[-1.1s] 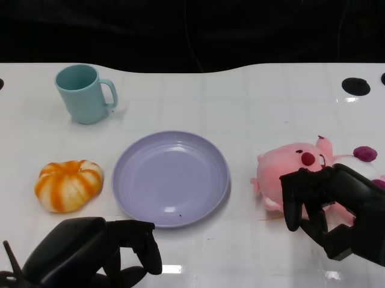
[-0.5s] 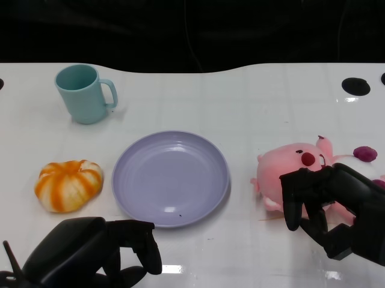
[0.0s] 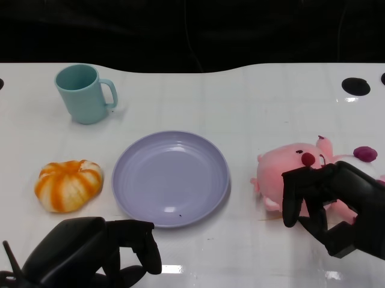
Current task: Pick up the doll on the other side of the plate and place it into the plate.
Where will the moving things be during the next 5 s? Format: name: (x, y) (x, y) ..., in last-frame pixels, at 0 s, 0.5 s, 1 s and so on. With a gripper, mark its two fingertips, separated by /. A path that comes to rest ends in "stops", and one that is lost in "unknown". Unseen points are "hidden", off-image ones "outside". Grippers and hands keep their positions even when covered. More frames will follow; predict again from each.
pink plush doll: (321, 177) (321, 177) (321, 177) (321, 177) (321, 177) (320, 177) (319, 178) (313, 175) (302, 164) (277, 144) (226, 129)
left gripper: (144, 268)/(156, 273) (144, 268)/(156, 273) (145, 268)/(157, 273) (146, 269)/(158, 274) (146, 270)/(159, 275) (147, 269)/(159, 274) (148, 268)/(160, 273) (148, 269)/(160, 273) (149, 269)/(161, 274) (151, 270)/(164, 276) (157, 272)/(169, 277)
right gripper: (299, 218)/(289, 226) (296, 205)/(272, 170) (303, 204)/(278, 134) (305, 203)/(281, 131) (301, 196)/(279, 136) (294, 191)/(275, 142) (286, 186)/(269, 150) (281, 180)/(266, 148) (274, 171)/(261, 136) (255, 159)/(243, 115) (207, 146)/(190, 101)

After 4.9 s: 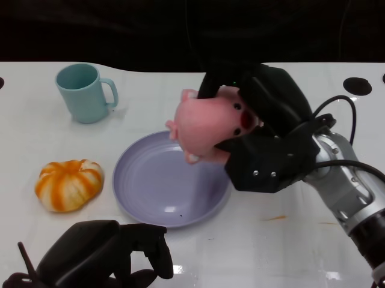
pink plush doll: (235, 129) (194, 130) (183, 145) (173, 160) (167, 169) stops
left gripper: (156, 272)/(168, 278) (161, 270)/(174, 276) (161, 269)/(174, 275) (162, 268)/(175, 274) (161, 268)/(174, 273) (159, 268)/(172, 274) (157, 269)/(170, 274) (155, 268)/(167, 273) (152, 268)/(165, 274) (149, 271)/(161, 276) (147, 271)/(159, 276)
right gripper: (215, 146)/(199, 100) (174, 148)/(154, 103) (172, 151)/(147, 96) (170, 155)/(140, 90) (184, 160)/(151, 91) (221, 169)/(190, 105) (255, 179)/(228, 127) (279, 200)/(261, 182) (298, 218)/(287, 227) (297, 225)/(289, 234) (298, 227)/(289, 236)

